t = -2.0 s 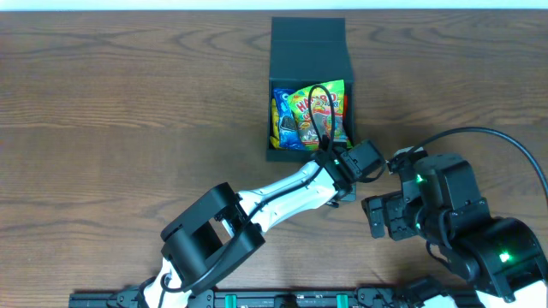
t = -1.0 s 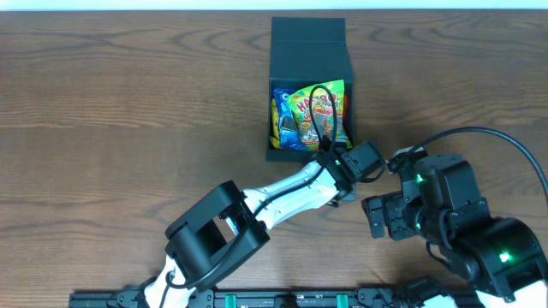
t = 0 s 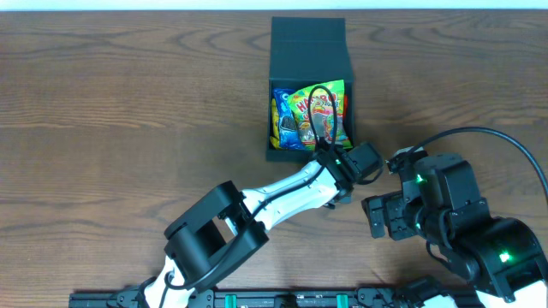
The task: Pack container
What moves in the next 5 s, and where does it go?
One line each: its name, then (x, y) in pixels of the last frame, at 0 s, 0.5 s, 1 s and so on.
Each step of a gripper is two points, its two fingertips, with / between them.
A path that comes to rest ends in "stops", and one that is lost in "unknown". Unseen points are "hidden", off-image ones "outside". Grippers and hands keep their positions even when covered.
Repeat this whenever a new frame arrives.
robot's left gripper: (322, 187)/(323, 187) (313, 178)/(313, 178) (307, 131)/(308, 131) (307, 119)/(308, 119) (306, 124)/(306, 124) (305, 123)/(305, 123) (292, 119)/(307, 119) (286, 115)/(314, 115) (254, 89)/(300, 82) (246, 52)/(277, 34) (254, 45)/(279, 23)

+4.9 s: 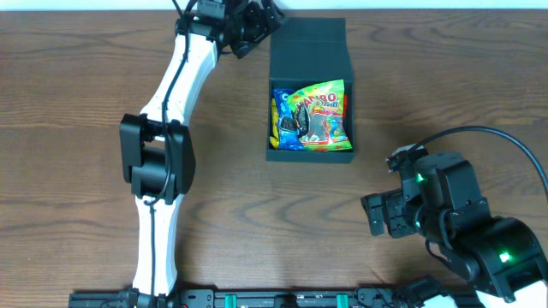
small dark wrapped candy: (301, 119) (301, 119) (303, 118) (304, 114) (305, 113) (307, 120) (308, 124) (310, 130) hidden hidden hidden
dark green box with hinged lid: (310, 92) (310, 92) (312, 90) (319, 85) (324, 82) (324, 84) (324, 88) (325, 104) (324, 120) (321, 132) (320, 137)
robot's left gripper: (257, 40)/(284, 19) (256, 62)/(280, 41) (279, 67)/(304, 50) (297, 45)/(318, 35) (306, 41)/(323, 37) (296, 60)/(315, 57) (291, 52)/(314, 56) (293, 74)/(319, 85) (283, 87)/(312, 101) (233, 102)/(274, 117) (183, 129)/(231, 143)
robot's right gripper: (364, 201)/(412, 189) (364, 200)/(412, 187) (363, 199)/(411, 186) (365, 197)/(413, 185) (362, 196)/(409, 184) (364, 195)/(411, 184) (364, 195)/(412, 183) (364, 194)/(412, 183) (365, 195)/(413, 183) (356, 179)/(404, 168) (336, 153)/(380, 145)

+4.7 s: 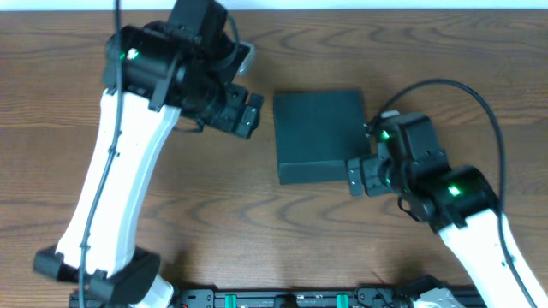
robot's left gripper: (208, 107)/(254, 124) (177, 153)/(224, 163) (217, 188)/(260, 200) (219, 193)/(263, 201) (227, 191)/(270, 200) (242, 195)/(283, 207) (253, 190)/(293, 202) (259, 185)/(296, 197) (262, 178)/(298, 189) (256, 168)/(292, 176) (249, 164)/(285, 173)
robot's right gripper: (349, 169)/(395, 159) (331, 144)/(374, 137) (321, 143)/(362, 136) (320, 141)/(361, 135) (318, 141)/(358, 134) stops

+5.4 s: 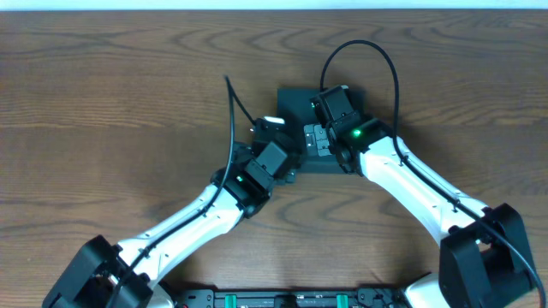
dark green box with hinged lid: (321, 131) (321, 131) (321, 131) (321, 131) (321, 131) (318, 130) (304, 128) (287, 127) (286, 127) (283, 127) (281, 127)
robot's left gripper: (245, 145)/(284, 152) (246, 139)/(284, 145) (250, 140)/(288, 145) (250, 140)/(289, 146) (213, 129)/(253, 128) (205, 123)/(246, 122) (204, 128)/(243, 126) (182, 125)/(221, 118) (187, 139)/(224, 134) (188, 145)/(225, 140) (186, 149)/(223, 144)
robot's right gripper: (317, 138)/(358, 131) (317, 138)/(358, 131) (317, 138)/(358, 131) (332, 143)/(376, 138) (377, 129)/(420, 137) (370, 135)/(410, 141) (354, 131)/(393, 137) (333, 129)/(372, 131) (333, 124)/(371, 126) (332, 126)/(370, 128) (329, 124)/(367, 126)

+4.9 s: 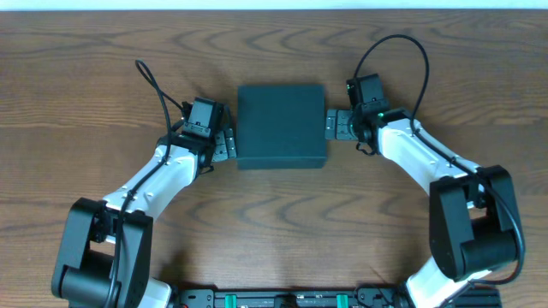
robot's left gripper: (187, 148)/(224, 143) (184, 149)/(221, 144) (181, 148)/(218, 143) (181, 147)/(218, 142) (179, 142)/(217, 138) (181, 147)/(219, 143) (180, 147)/(219, 143) (152, 145)/(199, 141) (150, 177)/(198, 181) (147, 204)/(194, 207) (146, 204)/(194, 208)
robot's right gripper: (330, 125)/(367, 127) (328, 124)/(366, 125) (325, 124)/(363, 126) (325, 124)/(363, 126) (318, 128)/(356, 130) (321, 122)/(359, 124) (331, 112)/(371, 116) (348, 127)/(394, 125) (377, 175)/(428, 165) (375, 195)/(425, 180) (375, 197)/(424, 182)

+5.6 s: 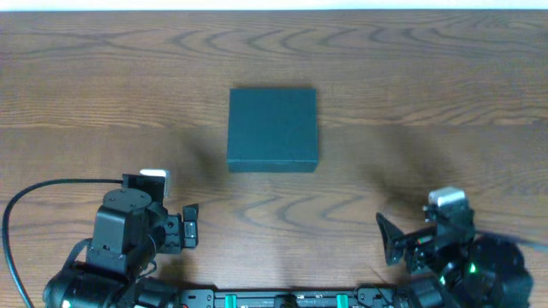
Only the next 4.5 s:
robot's left gripper: (146, 204)/(194, 208) (146, 204)/(194, 208) (146, 204)/(194, 208) (147, 204)/(194, 208) (143, 204)/(191, 207) (149, 216)/(194, 223) (162, 225)/(203, 236) stops
robot's right gripper: (379, 215)/(427, 199) (376, 226)/(421, 216) (369, 234)/(411, 223) stops

